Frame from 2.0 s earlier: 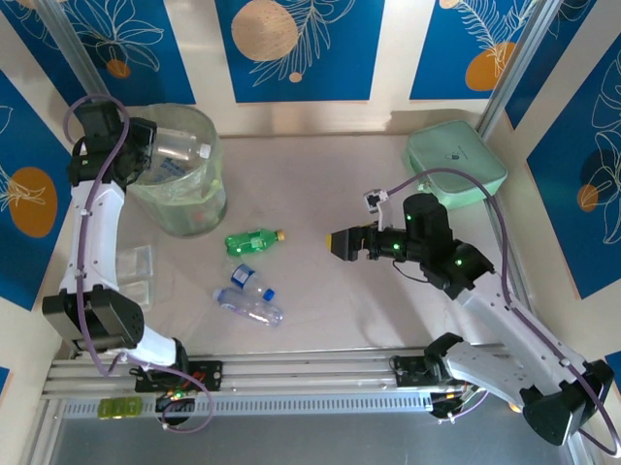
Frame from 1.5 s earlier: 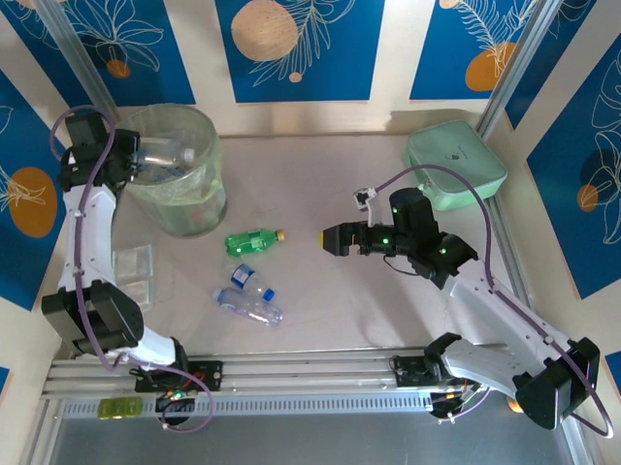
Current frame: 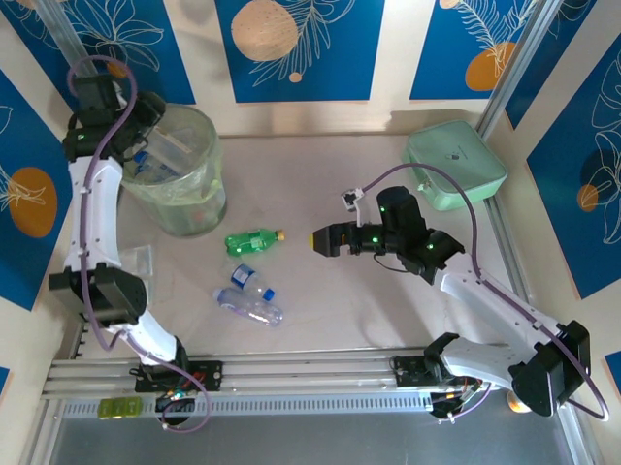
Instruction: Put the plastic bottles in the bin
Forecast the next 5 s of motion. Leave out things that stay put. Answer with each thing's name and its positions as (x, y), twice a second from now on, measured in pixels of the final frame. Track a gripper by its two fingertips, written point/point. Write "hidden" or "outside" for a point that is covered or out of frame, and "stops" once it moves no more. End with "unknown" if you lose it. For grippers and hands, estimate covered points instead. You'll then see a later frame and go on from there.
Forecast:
green bottle with yellow cap: (252, 242) (252, 242) (252, 242) (252, 242) (252, 242) (252, 243) (252, 243) (249, 241) (259, 215) (279, 178) (302, 174)
robot's left gripper: (146, 120)/(157, 106) (159, 124)/(169, 112) (159, 117)/(169, 101) (206, 170)/(221, 158) (210, 174)/(228, 166) (213, 174)/(231, 167) (214, 174)/(232, 168) (213, 175)/(231, 169) (206, 177)/(229, 169) (260, 178)/(280, 176) (299, 179)/(314, 181)
robot's right gripper: (310, 239)/(333, 234) (307, 242)/(329, 236) (272, 264)/(295, 248) (260, 222)/(283, 211) (260, 225)/(278, 222) (263, 239)/(280, 238) (270, 247)/(282, 246) (275, 250)/(277, 250) (287, 234)/(289, 234) (300, 212)/(303, 211) (315, 215)/(317, 214)

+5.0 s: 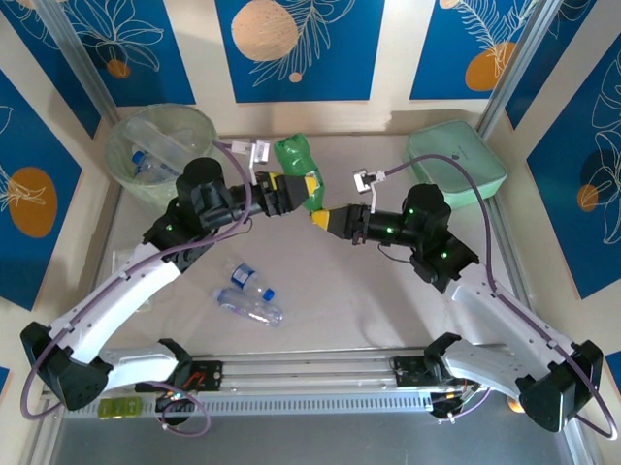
green bottle with yellow cap: (302, 174) (247, 165) (191, 155) (165, 158) (146, 165) (142, 167) stops
robot's left gripper: (300, 179)/(315, 182) (317, 180)/(327, 183) (200, 156)/(212, 147) (136, 167)/(143, 149) (135, 173)/(144, 144) (115, 166)/(125, 145) (131, 150)/(140, 134) (143, 154)/(155, 137) (190, 237)/(206, 223) (174, 247)/(193, 235) (176, 250)/(196, 239)
robot's right gripper: (316, 215)/(317, 214) (322, 220)/(326, 217) (323, 228)/(330, 222) (313, 235)/(321, 229) (303, 243)/(312, 236) (301, 243)/(311, 235) (297, 249)/(306, 241) (284, 259)/(295, 250) (255, 287)/(276, 271) (247, 285)/(270, 268) (257, 281)/(271, 271)

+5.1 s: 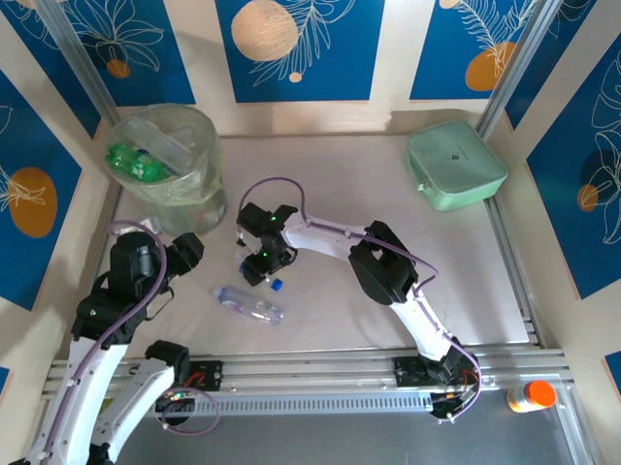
small Pepsi bottle with blue cap: (256, 268) (267, 245) (275, 241) (300, 232) (246, 181) (191, 131) (173, 116) (179, 119) (184, 121) (190, 124) (195, 126)
robot's left gripper: (177, 250)/(196, 239) (206, 243)/(230, 234) (263, 224)/(277, 222) (302, 221)/(309, 224) (284, 175)/(295, 177) (194, 115)/(206, 108) (163, 115)/(172, 103) (175, 119)/(188, 107) (166, 118)/(184, 102) (145, 116)/(170, 96) (164, 103)/(177, 93)
robot's right gripper: (257, 281)/(271, 271) (266, 259)/(280, 250) (274, 252)/(283, 247) (296, 246)/(304, 241) (310, 252)/(323, 241) (317, 249)/(333, 239) (306, 250)/(324, 245) (299, 246)/(318, 241) stops

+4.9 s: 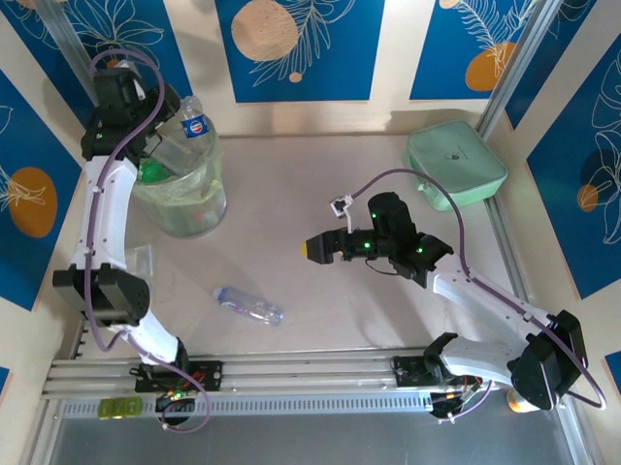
clear bluish water bottle: (249, 305) (249, 305) (249, 305) (249, 305) (249, 306) (252, 304) (262, 288) (278, 257) (292, 229) (289, 218) (199, 132)
robot's left gripper: (156, 106)/(169, 96) (174, 112)/(193, 104) (158, 105)/(184, 93) (156, 190)/(180, 170) (142, 246)/(165, 222) (132, 246)/(157, 222) (173, 229)/(199, 215) (256, 220)/(274, 221) (295, 214)/(304, 217) (292, 205)/(300, 207) (188, 123)/(198, 114)
robot's right gripper: (302, 247)/(320, 241) (301, 248)/(319, 243) (294, 256)/(313, 246) (276, 284)/(297, 265) (248, 314)/(265, 287) (265, 319)/(272, 303) (268, 297)/(278, 284) (276, 262)/(285, 255) (285, 255)/(291, 249) (286, 256)/(298, 244) (314, 244)/(326, 229)

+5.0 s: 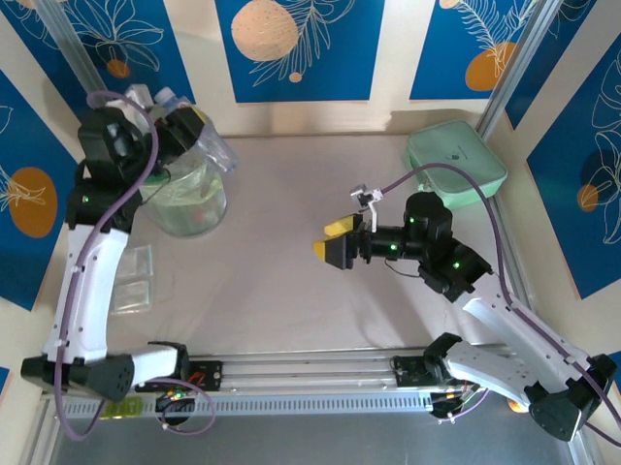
clear bluish water bottle: (199, 132) (189, 132) (179, 133) (170, 132) (172, 131) stops
robot's left gripper: (189, 124)/(199, 115) (157, 105)/(169, 95) (158, 119)/(171, 110) (151, 128)/(173, 113) (145, 113)/(164, 102) (161, 119)/(176, 111) (153, 122)/(169, 114) (148, 119)/(170, 108) (179, 138)/(218, 140) (157, 221)/(197, 217) (173, 253)/(209, 255)
robot's right gripper: (314, 244)/(326, 229) (310, 250)/(324, 238) (305, 249)/(321, 238) (304, 249)/(320, 240) (304, 249)/(319, 239) (303, 250)/(319, 240) (303, 250)/(319, 241) (303, 250)/(319, 241) (314, 240)/(340, 214) (358, 259)/(390, 236) (396, 244)/(431, 240)

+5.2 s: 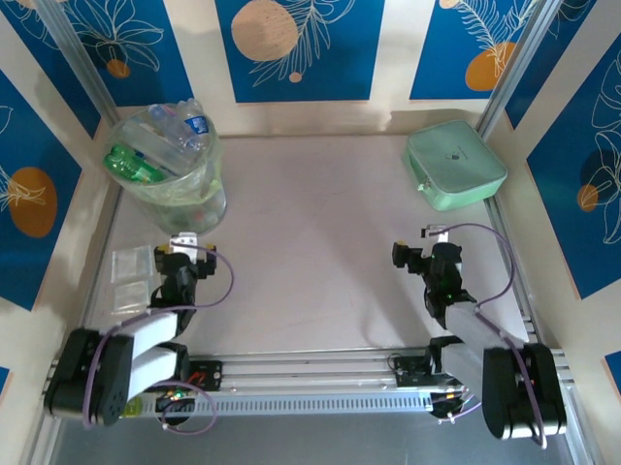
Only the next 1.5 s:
robot's left gripper: (168, 247)/(204, 246) (177, 226)/(210, 224) (179, 221)/(213, 221) (182, 222)/(215, 222)
robot's right gripper: (403, 244)/(436, 244) (398, 224)/(429, 225) (393, 214)/(424, 214) (392, 215)/(423, 213)

